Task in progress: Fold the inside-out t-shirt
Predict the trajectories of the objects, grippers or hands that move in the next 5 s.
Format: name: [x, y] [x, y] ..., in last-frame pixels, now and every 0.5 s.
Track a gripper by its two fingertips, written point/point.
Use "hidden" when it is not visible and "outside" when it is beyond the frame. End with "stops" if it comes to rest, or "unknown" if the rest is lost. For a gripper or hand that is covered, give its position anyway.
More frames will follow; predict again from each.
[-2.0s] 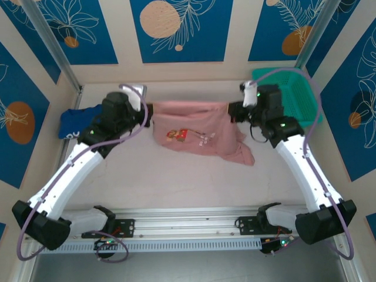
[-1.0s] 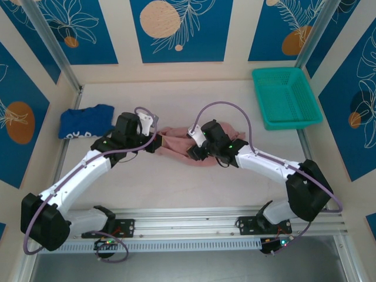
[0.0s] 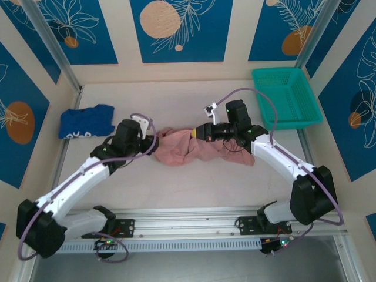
robot's left gripper: [147, 137]/[157, 139] [184, 158]/[190, 164] [181, 144]/[187, 147] [185, 140]/[193, 144] [193, 142]/[193, 142] [185, 144]/[185, 144] [184, 144]/[184, 144] [178, 141]/[178, 141] [164, 141]/[168, 142] [178, 148]/[185, 153] [192, 150]/[198, 155]
robot's right gripper: [193, 133]/[193, 133] [194, 132]/[194, 132] [196, 133]/[196, 133] [198, 132]/[198, 132] [204, 133]/[204, 133] [207, 139]/[214, 137] [191, 159]/[197, 156] [202, 148]/[202, 148] [206, 142]/[206, 142] [202, 142]/[202, 142] [202, 142]/[202, 142]

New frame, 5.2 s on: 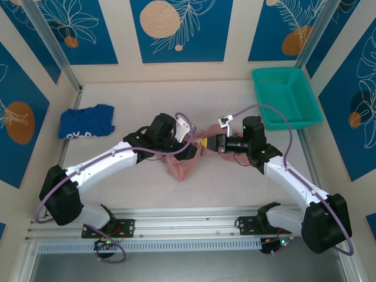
robot's left gripper: [191, 147]/[197, 151] [194, 149]/[194, 149] [190, 138]/[190, 138] [189, 139]/[189, 139] [182, 134]/[183, 134] [168, 148]/[177, 150] [183, 147]/[184, 147] [174, 142]/[174, 142] [169, 145]/[179, 151] [185, 138]/[195, 145] [182, 137]/[189, 142]
robot's right gripper: [202, 142]/[202, 142] [203, 142]/[203, 142] [204, 143]/[209, 141] [188, 151]/[193, 145] [190, 144]/[190, 144] [194, 136]/[194, 136] [207, 133]/[207, 133] [211, 134]/[211, 134] [201, 137]/[201, 137] stops

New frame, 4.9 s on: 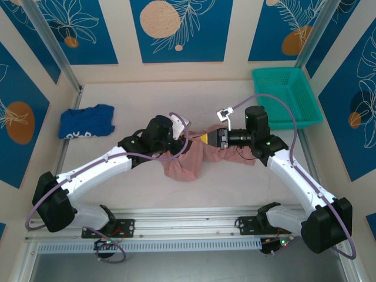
robot's left gripper: [183, 136]/[190, 141] [182, 139]/[187, 143] [191, 150]/[191, 150] [189, 149]/[189, 149] [189, 146]/[189, 146] [181, 143]/[183, 144] [178, 144]/[185, 147] [192, 152]/[192, 152] [177, 134]/[177, 134] [178, 137]/[178, 137] [178, 139]/[178, 139]
robot's right gripper: [202, 138]/[202, 138] [203, 138]/[203, 138] [210, 136]/[210, 136] [203, 143]/[207, 141] [190, 157]/[194, 154] [193, 152]/[193, 151] [193, 152]/[193, 152] [195, 156]/[196, 156] [195, 168]/[198, 164] [191, 160]/[199, 148] [186, 154]/[188, 151]

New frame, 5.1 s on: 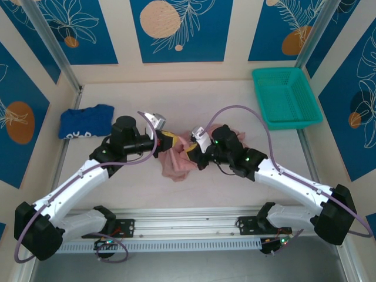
robot's left gripper: [176, 138]/[176, 138] [145, 142]/[155, 143] [154, 159]/[164, 159] [169, 154]/[169, 154] [173, 154]/[173, 154] [173, 154]/[173, 154] [164, 149]/[171, 153] [158, 148]/[168, 157] [167, 148]/[175, 160] [182, 152]/[183, 153] [185, 165]/[185, 165]
robot's right gripper: [186, 151]/[187, 151] [170, 150]/[170, 150] [169, 147]/[169, 147] [190, 143]/[192, 143] [191, 152]/[196, 147] [175, 160]/[177, 157] [177, 157]/[177, 157] [173, 152]/[173, 152] [180, 149]/[180, 149] [184, 149]/[184, 149] [206, 144]/[210, 143]

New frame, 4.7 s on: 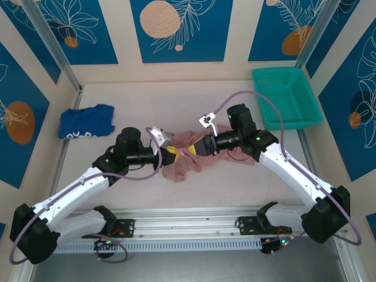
pink t-shirt: [200, 151] [198, 157] [196, 160] [194, 149] [191, 137] [188, 136] [185, 141] [182, 146] stops
robot's left gripper: [180, 154]/[180, 154] [195, 180]/[197, 185] [165, 148]/[179, 156] [150, 149]/[164, 146] [163, 135]/[163, 135] [157, 121]/[162, 122] [153, 160]/[165, 161] [144, 159]/[157, 160] [144, 161]/[157, 161] [162, 153]/[173, 156] [172, 145]/[186, 151]
robot's right gripper: [189, 149]/[191, 147] [217, 134]/[222, 135] [201, 131]/[209, 131] [184, 133]/[195, 129] [188, 118]/[189, 118] [202, 110]/[206, 108] [197, 154]/[207, 151] [178, 153]/[186, 148] [183, 148]/[185, 147] [189, 135]/[189, 135] [192, 135]/[193, 135]

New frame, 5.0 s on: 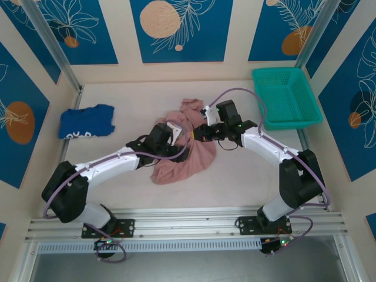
robot's left gripper: [172, 145]/[186, 151] [183, 147]/[184, 147] [184, 149]/[184, 149] [183, 148]/[183, 148] [172, 144]/[172, 144] [158, 136]/[168, 139] [179, 149]/[187, 154] [190, 148]/[191, 148] [191, 140]/[191, 140] [191, 145]/[191, 145] [173, 139]/[182, 141]
robot's right gripper: [192, 135]/[192, 135] [204, 137]/[205, 137] [202, 148]/[206, 146] [196, 157]/[204, 150] [194, 148]/[194, 147] [193, 143]/[194, 143] [195, 142]/[195, 142] [196, 142]/[196, 141] [209, 139]/[216, 136] [188, 155]/[193, 147] [199, 146]/[199, 146]

